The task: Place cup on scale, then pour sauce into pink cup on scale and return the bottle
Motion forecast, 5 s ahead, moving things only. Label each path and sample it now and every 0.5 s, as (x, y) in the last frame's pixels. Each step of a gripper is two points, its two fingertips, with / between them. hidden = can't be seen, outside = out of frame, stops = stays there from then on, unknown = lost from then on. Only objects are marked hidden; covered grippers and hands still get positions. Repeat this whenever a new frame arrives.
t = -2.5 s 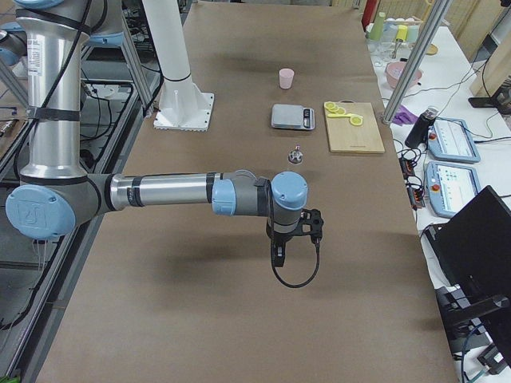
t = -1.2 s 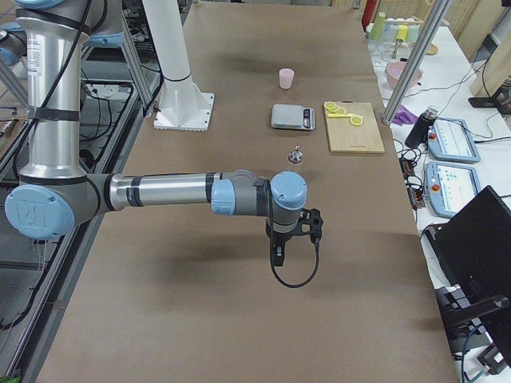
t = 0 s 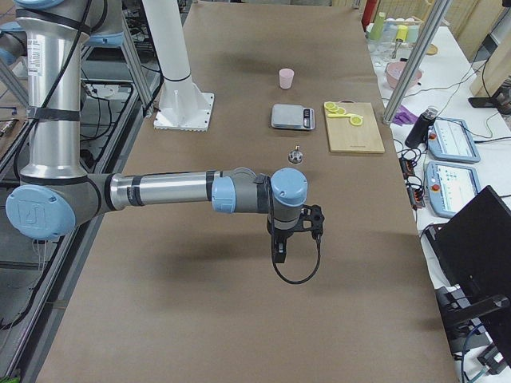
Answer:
robot's left gripper: outside outside/(290, 2) outside/(294, 1) (296, 5)/(298, 11) (293, 29)/(297, 34) (288, 51)/(293, 58) (283, 64)/(288, 72) (282, 68)/(286, 76) (283, 72)/(287, 78) (284, 76)/(284, 77) (287, 67)/(287, 68)
robot's right gripper: (278, 231)/(278, 258) (280, 226)/(281, 254) (278, 229)/(278, 256) (280, 226)/(280, 254) (281, 224)/(281, 251) stops

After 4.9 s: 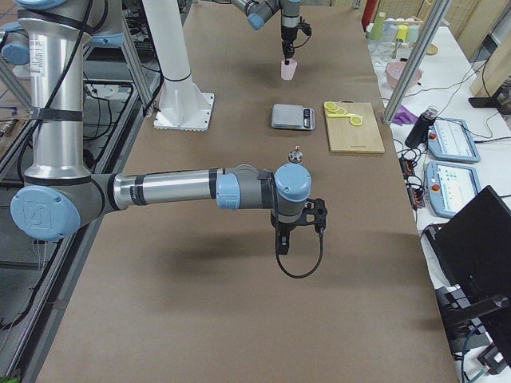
pink plastic cup: (288, 69) (291, 80) (293, 90) (293, 97) (291, 101) (288, 104) hidden hidden hidden hidden hidden
robot's left gripper: (286, 68)/(286, 68) (292, 66)/(292, 66) (292, 86)/(292, 86) (288, 99)/(288, 99) (285, 102)/(285, 103) (284, 100)/(286, 103) (282, 85)/(288, 93) (284, 72)/(289, 79) (286, 56)/(290, 65) (286, 36)/(287, 46) (287, 29)/(287, 40)
robot's right gripper: (281, 222)/(281, 249) (281, 221)/(281, 249) (281, 220)/(281, 248) (280, 221)/(280, 248) (280, 220)/(280, 248) (281, 217)/(282, 244) (281, 185)/(285, 211) (274, 139)/(283, 164) (276, 137)/(286, 160) (275, 140)/(284, 162) (270, 149)/(277, 169)

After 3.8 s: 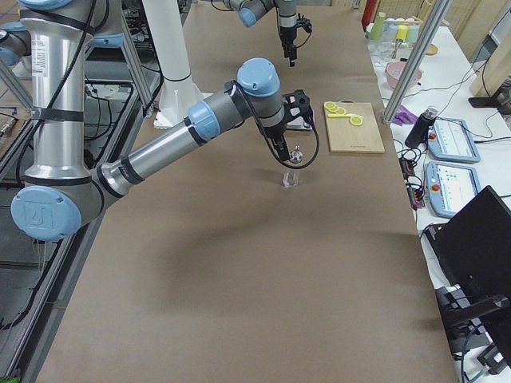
robot's left gripper: (286, 62)/(292, 71) (286, 40)/(288, 50) (286, 31)/(287, 42) stops
robot's right gripper: (274, 133)/(284, 158) (276, 140)/(285, 161) (272, 148)/(279, 168) (267, 152)/(275, 170) (264, 152)/(272, 169) (270, 162)/(277, 178) (274, 162)/(281, 178) (278, 161)/(286, 176) (283, 162)/(291, 177) stops

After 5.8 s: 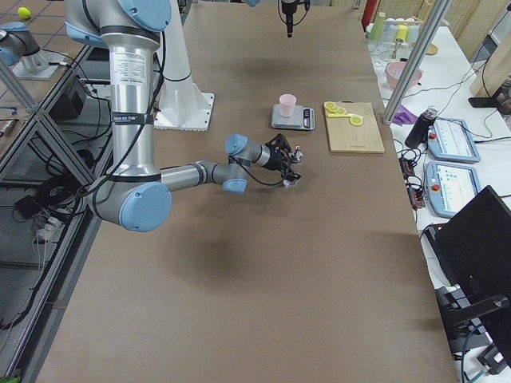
clear glass bottle with metal spout: (293, 169) (298, 142) (303, 115) (298, 113) (291, 117) (291, 118) (294, 119) (299, 112) (303, 105) (301, 108) (300, 110)
robot's right gripper: (294, 165)/(301, 178) (302, 155)/(308, 165) (305, 114)/(312, 119) (292, 110)/(299, 108) (288, 117)/(296, 111) (292, 123)/(301, 115) (298, 123)/(306, 114) (302, 119)/(310, 107) (305, 113)/(312, 100) stops

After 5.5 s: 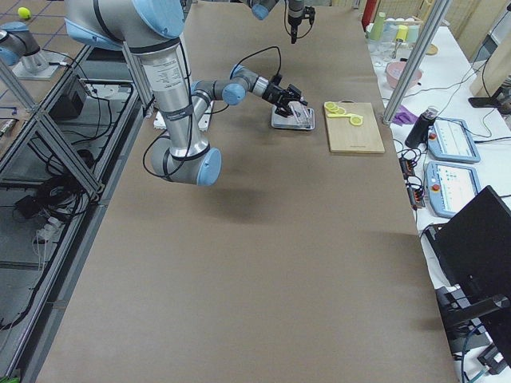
clear glass bottle with metal spout: (299, 113) (302, 118) (305, 122) (309, 126) (314, 145) (316, 164) (316, 183) (316, 196) (314, 200) (312, 202) (311, 204)
robot's right gripper: (301, 117)/(308, 107) (302, 112)/(310, 106) (302, 114)/(311, 111) (310, 129)/(318, 132) (316, 150)/(323, 158) (319, 174)/(325, 185) (321, 183)/(325, 196) (319, 194)/(324, 207) (318, 197)/(323, 210) (316, 195)/(322, 213) (311, 196)/(318, 216)

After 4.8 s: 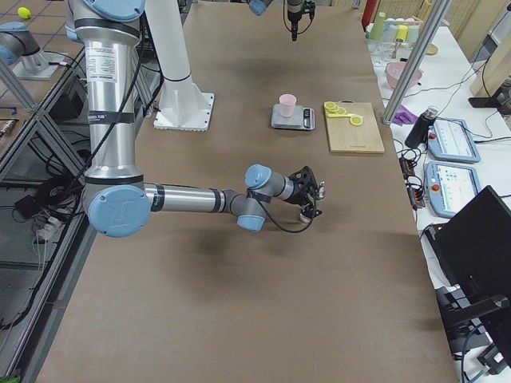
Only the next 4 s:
robot's left gripper: (294, 31)/(293, 44) (294, 31)/(293, 44) (294, 31)/(293, 44) (294, 31)/(293, 44) (297, 25)/(296, 38) (304, 4)/(302, 15) outside/(299, 0) outside outside
robot's right gripper: (314, 194)/(321, 214) (303, 196)/(311, 216) (300, 186)/(307, 207) (312, 178)/(318, 204) (331, 179)/(334, 207) (328, 205)/(334, 233) (315, 228)/(316, 256) (299, 245)/(298, 273) (286, 246)/(284, 274)

